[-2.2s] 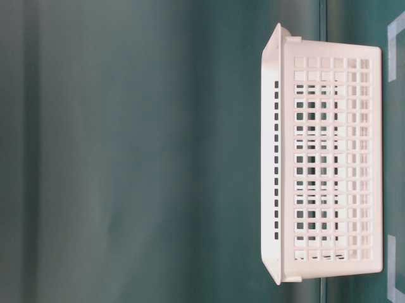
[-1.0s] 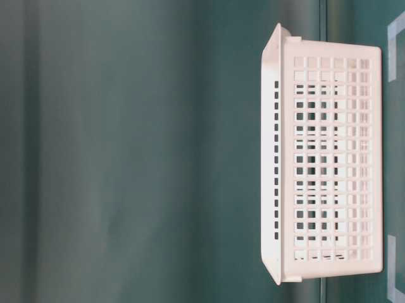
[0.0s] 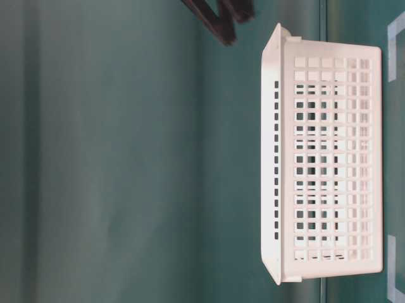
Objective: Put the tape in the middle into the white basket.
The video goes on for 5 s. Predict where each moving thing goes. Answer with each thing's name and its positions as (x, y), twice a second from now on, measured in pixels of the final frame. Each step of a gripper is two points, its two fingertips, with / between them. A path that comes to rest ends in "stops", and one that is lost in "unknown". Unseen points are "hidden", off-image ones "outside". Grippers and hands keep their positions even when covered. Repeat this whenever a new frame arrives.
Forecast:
black robot gripper: (230, 44)/(247, 20) (270, 74)/(294, 56) (309, 91)/(340, 76) (344, 104)/(380, 92) (372, 116)/(402, 106) (393, 126)/(404, 118) (404, 134)/(404, 127) (404, 137)/(404, 130) (404, 141)/(404, 135) (404, 145)/(404, 140) (404, 145)/(404, 141)

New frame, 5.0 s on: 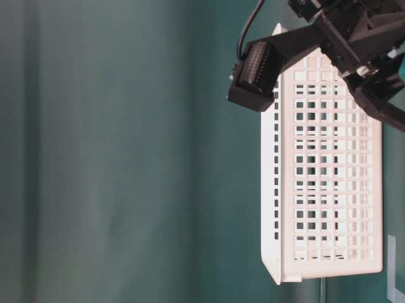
teal tape roll: hidden hidden (381, 143) (335, 138) (292, 131) (263, 116) (241, 102) (247, 94) (288, 91) (348, 92) (353, 91)
black robot gripper: (404, 145)/(404, 141) (402, 143)/(404, 140) (379, 142)/(391, 138) (335, 138)/(351, 137) (294, 133)/(302, 136) (264, 121)/(270, 123) (242, 110)/(246, 111) (249, 103)/(252, 104) (250, 99)/(254, 102) (242, 103)/(249, 109) (232, 88)/(242, 85)

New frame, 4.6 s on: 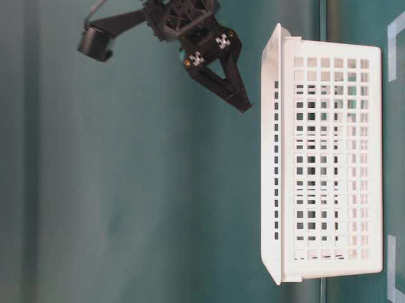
black robot gripper: (240, 105)/(247, 110) (230, 83)/(241, 78) (225, 55)/(238, 40) outside outside outside outside outside outside outside outside

